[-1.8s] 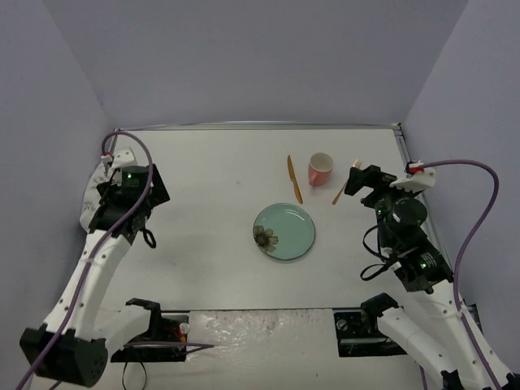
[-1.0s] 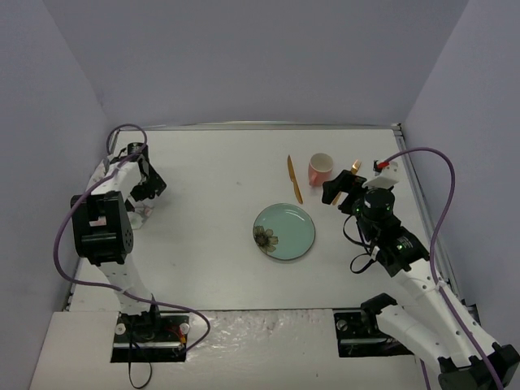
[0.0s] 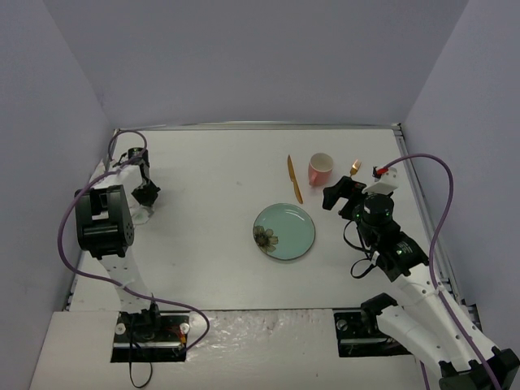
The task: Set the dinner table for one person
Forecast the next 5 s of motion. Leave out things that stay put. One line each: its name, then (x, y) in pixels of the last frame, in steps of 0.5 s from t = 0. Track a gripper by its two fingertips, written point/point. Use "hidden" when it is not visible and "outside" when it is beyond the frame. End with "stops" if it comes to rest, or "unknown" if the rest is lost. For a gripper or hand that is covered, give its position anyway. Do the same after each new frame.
animal-print cloth placemat: (118, 197) (112, 173) (111, 147) (132, 168) (161, 180) (190, 175) (206, 178) stops
robot's left gripper: (150, 204)/(150, 204) (131, 150)/(131, 150) (92, 91)/(92, 91) (101, 96)/(101, 96) (163, 112)/(163, 112) (231, 108)/(235, 108) (221, 148)/(243, 149) (177, 204)/(199, 194) (181, 224)/(197, 212) (184, 217)/(197, 207) (188, 208)/(191, 205)
robot's right gripper: (325, 190)/(352, 197) (325, 190)/(352, 198) (319, 190)/(346, 196) (312, 192)/(338, 197) (311, 193)/(337, 197) (310, 194)/(337, 197) (305, 196)/(332, 197) (275, 176)/(300, 176) (265, 170)/(290, 171) stops

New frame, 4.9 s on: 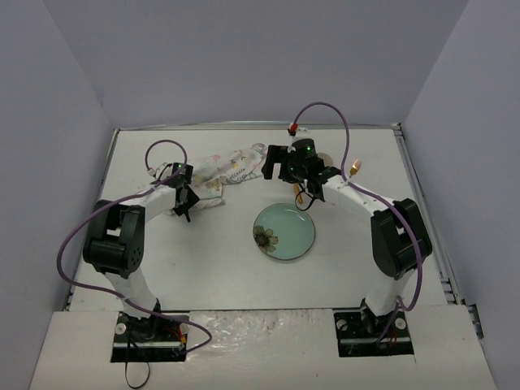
animal-print cloth placemat: (205, 179) (205, 181) (203, 193) (201, 204) (201, 210) (201, 210) (196, 193) (178, 151) (187, 172) (200, 197) (200, 198)
robot's left gripper: (187, 208)/(192, 205) (181, 208)/(181, 208) (169, 209)/(169, 209) (163, 237)/(163, 237) (164, 238)/(164, 238) (165, 239)/(165, 239) (152, 216)/(152, 216) (108, 136)/(108, 136) (141, 212)/(148, 209) (146, 242)/(166, 230) (155, 244)/(173, 231)
robot's right gripper: (262, 170)/(286, 171) (259, 169)/(281, 169) (253, 169)/(272, 169) (253, 163)/(271, 163) (247, 167)/(262, 166) (249, 164)/(254, 164) (251, 150)/(251, 150) (243, 86)/(243, 86) (257, 148)/(257, 148) (267, 173)/(267, 173) (270, 171)/(275, 170)

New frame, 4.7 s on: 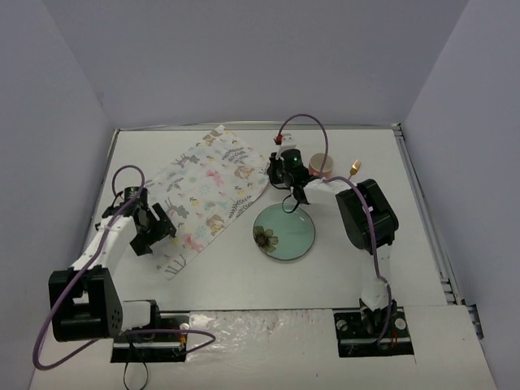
robot's left gripper: (153, 249)/(172, 236) (148, 225)/(168, 213) (149, 220)/(167, 210) (150, 223)/(166, 215) (152, 224)/(168, 215) (191, 170)/(204, 160) (209, 174)/(217, 164) (207, 176)/(216, 165) (209, 197)/(219, 186) (209, 191)/(227, 180) (226, 218)/(247, 214)
robot's right gripper: (268, 170)/(268, 170) (270, 169)/(281, 168) (252, 149)/(266, 147) (255, 173)/(268, 172) (263, 169)/(276, 169) (263, 136)/(286, 134) (279, 159)/(302, 158) (286, 178)/(308, 175) (291, 196)/(314, 194) (301, 198)/(324, 198) (308, 197)/(331, 197)

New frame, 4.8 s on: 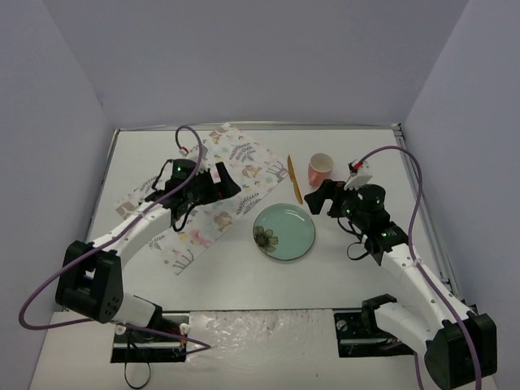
green plate with flower: (284, 232) (284, 232) (284, 232) (287, 232) (291, 233) (287, 229) (267, 214) (211, 173) (202, 172) (203, 174) (204, 177)
robot's left gripper: (219, 195)/(240, 189) (235, 229)/(255, 227) (253, 232)/(269, 228) (264, 232)/(276, 226) (270, 233)/(272, 232) (268, 236)/(268, 236) (246, 215)/(246, 215) (188, 183)/(188, 183) (185, 185)/(185, 184) (186, 184)/(186, 183) (188, 188)/(188, 187)

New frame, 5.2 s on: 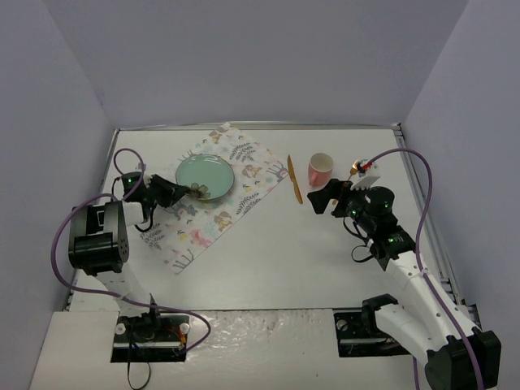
robot's left gripper: (189, 189)/(189, 188) (191, 195)/(191, 195) (190, 201)/(194, 192) (167, 200)/(183, 182) (132, 199)/(160, 188) (123, 202)/(152, 194) (125, 202)/(154, 195) stops
robot's right gripper: (310, 195)/(332, 194) (309, 195)/(332, 195) (310, 196)/(332, 196) (316, 192)/(341, 194) (320, 177)/(346, 183) (306, 171)/(326, 175) (311, 177)/(320, 180) (316, 177)/(317, 177) (316, 177)/(318, 177) (315, 176)/(317, 176) (315, 181)/(317, 181)

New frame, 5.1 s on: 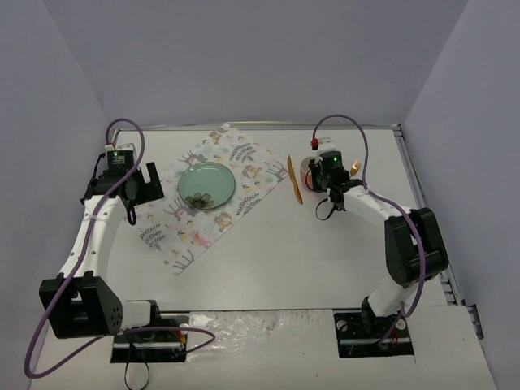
pink mug: (312, 173) (287, 156) (254, 133) (237, 128) (234, 135) stops
robot's left gripper: (128, 203)/(157, 195) (129, 204)/(158, 197) (131, 205)/(160, 198) (131, 204)/(160, 197) (134, 204)/(162, 197) (139, 203)/(167, 197) stops
robot's right gripper: (314, 180)/(316, 180) (293, 142)/(294, 141) (259, 135)/(260, 134) (243, 130)/(244, 129) (238, 136)/(239, 135) (235, 132)/(236, 131) (237, 135)/(238, 134) (236, 136)/(237, 135) (238, 138)/(240, 136) (242, 140)/(256, 130) (279, 131)/(303, 124)

